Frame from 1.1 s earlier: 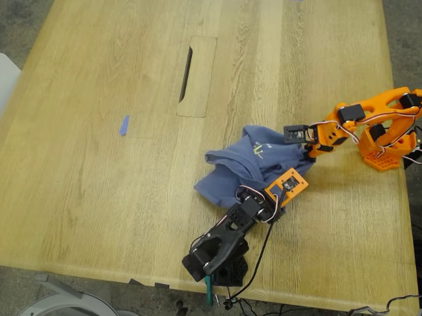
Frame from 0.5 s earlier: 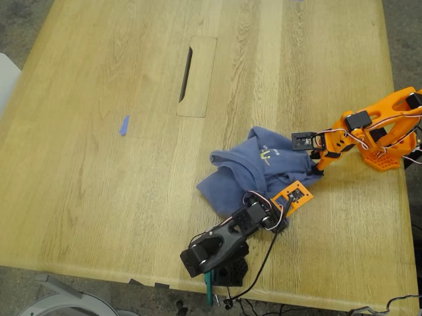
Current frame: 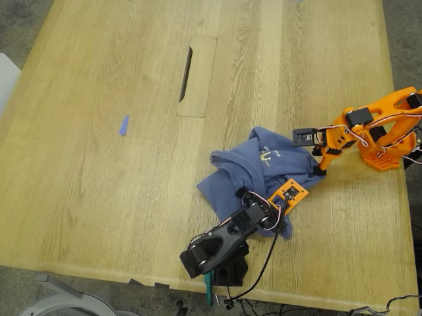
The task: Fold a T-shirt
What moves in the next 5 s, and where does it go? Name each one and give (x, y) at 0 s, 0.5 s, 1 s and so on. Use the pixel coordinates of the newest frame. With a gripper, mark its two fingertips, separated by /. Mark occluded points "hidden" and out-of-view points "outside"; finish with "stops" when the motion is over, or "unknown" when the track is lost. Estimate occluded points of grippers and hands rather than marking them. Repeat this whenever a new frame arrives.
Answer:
left gripper: (239, 193)/(272, 213) (236, 179)/(273, 200) (246, 164)/(278, 186) (251, 163)/(271, 178) (249, 173)/(257, 177) (232, 184)/(236, 184) (215, 191)/(219, 190) (210, 191)/(214, 190) (222, 182)/(226, 181) (233, 167)/(237, 167) (227, 165)/(231, 165)
right gripper: (315, 154)/(321, 174) (316, 152)/(324, 177) (300, 156)/(307, 178) (286, 160)/(291, 173) (282, 165)/(285, 171) (288, 166)/(292, 171) (299, 165)/(303, 170) (301, 158)/(305, 162) (284, 154)/(288, 159) (268, 154)/(271, 158) (275, 153)/(277, 157)

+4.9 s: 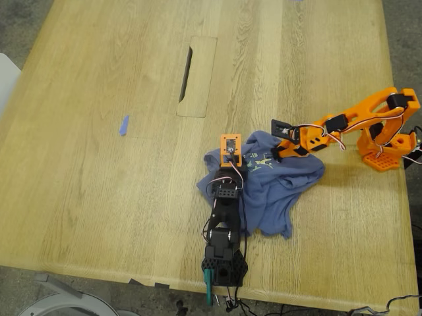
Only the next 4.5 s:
left gripper: (229, 165)/(233, 165) (220, 165)/(224, 165) (212, 167)/(216, 166) (205, 173)/(209, 171) (199, 179)/(202, 177) (191, 193)/(194, 190) (181, 219)/(182, 216) (171, 245)/(171, 241) (171, 252)/(171, 248) (169, 254)/(169, 250)
right gripper: (273, 155)/(276, 159) (282, 148)/(284, 152) (277, 141)/(279, 145) (279, 130)/(281, 134) (281, 119)/(283, 123) (296, 110)/(297, 113) (331, 104)/(331, 107) (365, 99)/(364, 101) (389, 105)/(387, 106) (389, 103)/(387, 103)

